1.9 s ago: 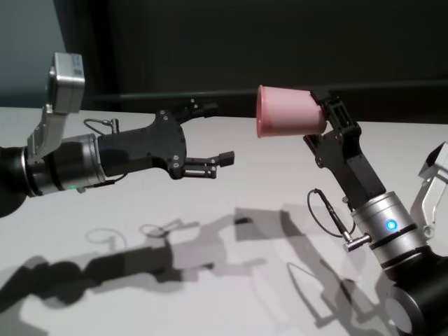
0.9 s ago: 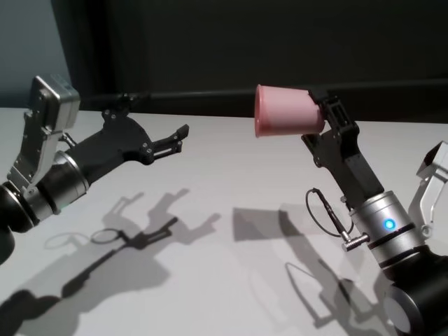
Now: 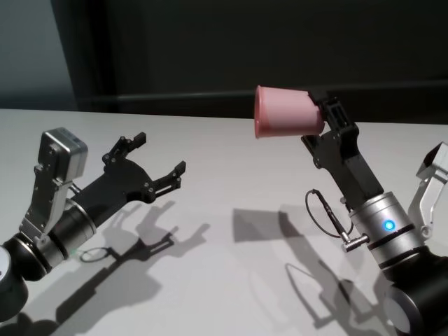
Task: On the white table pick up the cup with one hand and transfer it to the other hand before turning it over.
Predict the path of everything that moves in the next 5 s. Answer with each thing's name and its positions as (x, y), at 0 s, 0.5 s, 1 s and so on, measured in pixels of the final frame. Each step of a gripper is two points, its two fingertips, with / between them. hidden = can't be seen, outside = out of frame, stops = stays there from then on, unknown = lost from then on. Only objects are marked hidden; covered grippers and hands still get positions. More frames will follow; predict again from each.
pink cup: (288, 112) (290, 111) (290, 111) (289, 112) (300, 119) (323, 120) (326, 115) (307, 132) (284, 155) (261, 178) (260, 193)
robot's left gripper: (145, 134)/(182, 160) (147, 145)/(183, 171) stops
robot's right gripper: (315, 90)/(302, 113) (315, 90)/(302, 113) (315, 90)/(302, 113) (315, 91)/(302, 114) (324, 97)/(316, 120) (344, 97)/(345, 119) (337, 90)/(350, 108) (303, 101)/(328, 110) (270, 130)/(300, 129) (248, 160)/(278, 153) (242, 177)/(271, 169)

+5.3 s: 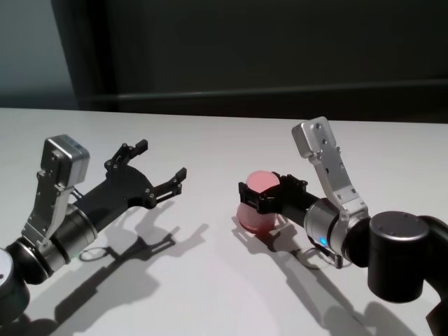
robot's right gripper: (242, 184)/(270, 176) (242, 188)/(270, 180) (242, 189)/(271, 180) (239, 189)/(274, 179) (238, 189)/(275, 179) (237, 188)/(274, 177) (237, 174)/(274, 162) (254, 138)/(294, 128) (302, 122)/(343, 118) (319, 129)/(360, 127) (316, 128)/(357, 126)

